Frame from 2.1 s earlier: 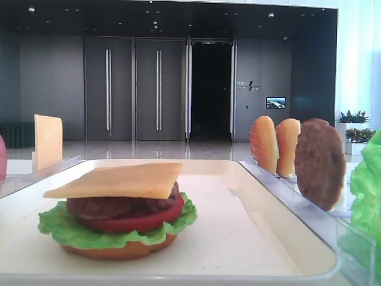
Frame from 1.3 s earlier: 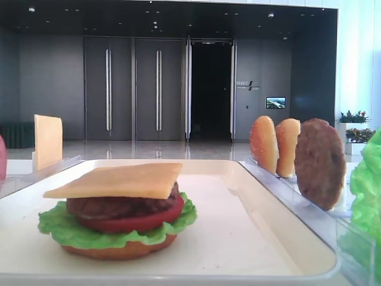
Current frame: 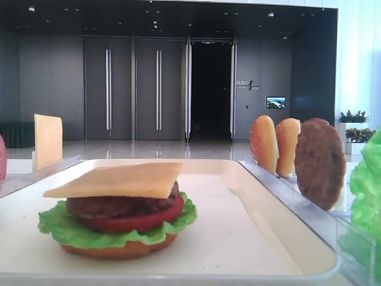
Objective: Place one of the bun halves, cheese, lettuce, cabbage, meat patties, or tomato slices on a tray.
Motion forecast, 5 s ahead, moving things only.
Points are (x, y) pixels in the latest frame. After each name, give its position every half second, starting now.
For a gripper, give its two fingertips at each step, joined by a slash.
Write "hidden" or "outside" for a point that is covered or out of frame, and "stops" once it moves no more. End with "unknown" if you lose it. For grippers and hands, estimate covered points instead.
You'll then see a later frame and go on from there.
robot's right gripper: outside (375, 30)/outside (372, 44)/outside (331, 43)/(360, 44) (271, 44)/(302, 48) (257, 60)/(287, 65) (249, 83)/(278, 87) (250, 90)/(279, 95) (245, 107)/(273, 112) (241, 119)/(269, 125) (242, 130)/(270, 135)

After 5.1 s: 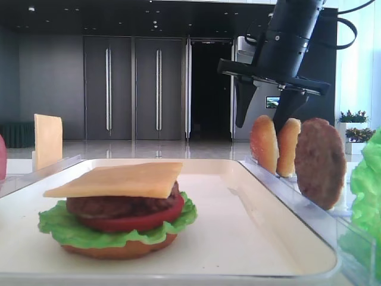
sesame top bun half: (264, 145) (265, 144) (266, 144) (283, 66) (294, 36) (315, 16) (330, 1) hidden hidden (346, 12) (233, 30)
robot's right gripper: (242, 130)/(270, 135) (254, 132)/(267, 134) (256, 129)/(269, 131) (270, 52)/(283, 55) (281, 16)/(295, 19) outside outside outside outside outside outside

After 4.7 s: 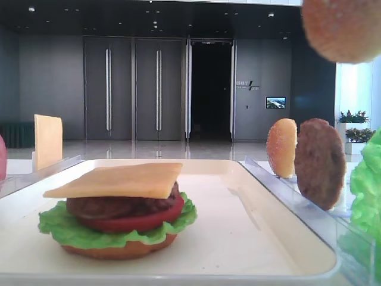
sesame top bun half: (346, 12) (169, 39) (97, 31) hidden (15, 22) (83, 74) (84, 103) (85, 132) (93, 137) (99, 139) (105, 145)
robot's right gripper: outside outside outside outside outside (95, 32)/(110, 57) (96, 68)/(110, 91) (98, 94)/(112, 117) (107, 93)/(120, 115) (111, 96)/(125, 118) (107, 91)/(134, 132)

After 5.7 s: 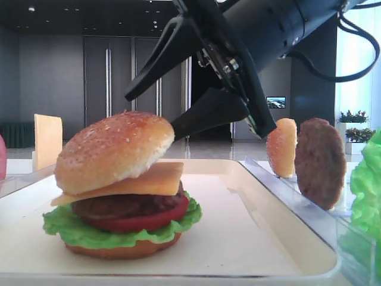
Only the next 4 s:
sesame top bun half: (114, 153) (120, 163) stops
robot's right gripper: (126, 103)/(155, 138) (157, 107)/(183, 136) (205, 52)/(230, 77) (366, 56)/outside outside stops

